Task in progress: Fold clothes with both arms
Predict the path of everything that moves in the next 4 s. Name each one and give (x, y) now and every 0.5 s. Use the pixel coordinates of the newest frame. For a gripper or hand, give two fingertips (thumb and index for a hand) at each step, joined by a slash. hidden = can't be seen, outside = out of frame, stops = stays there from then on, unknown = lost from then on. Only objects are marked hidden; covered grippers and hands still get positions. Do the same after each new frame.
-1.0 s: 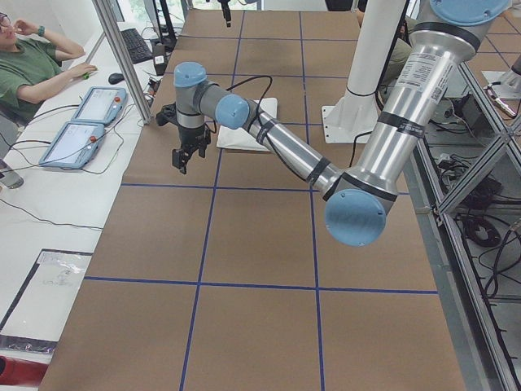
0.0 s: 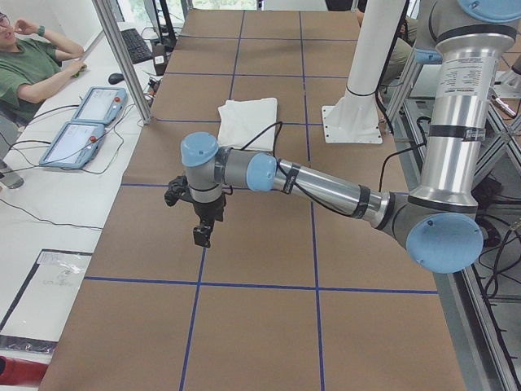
green-handled rod: (89, 51) (69, 45) (51, 38) (52, 41) (46, 31) (40, 21) (41, 23) (42, 27) (44, 32)
hand on the left: (14, 31)/(11, 25) (25, 19)/(22, 13) (35, 8)/(30, 2) (28, 12)/(21, 6) (23, 16)/(16, 10) (18, 20)/(12, 14) (20, 19)/(14, 12) (24, 17)/(18, 9) (28, 15)/(21, 6)
hand on the right: (78, 63)/(86, 64) (67, 56)/(74, 55) (56, 51)/(63, 46) (57, 51)/(63, 46) (69, 56)/(76, 53) (81, 62)/(89, 61) (75, 60)/(83, 58) (65, 57)/(72, 53) (55, 55)/(62, 48)
robot's left gripper: (207, 246)/(219, 222) (224, 262)/(232, 235) (232, 275)/(239, 247) (237, 274)/(243, 246) (236, 266)/(243, 238) (237, 268)/(244, 240) (239, 270)/(246, 242) stops
robot's right gripper: (260, 8)/(258, 1) (271, 6)/outside stops

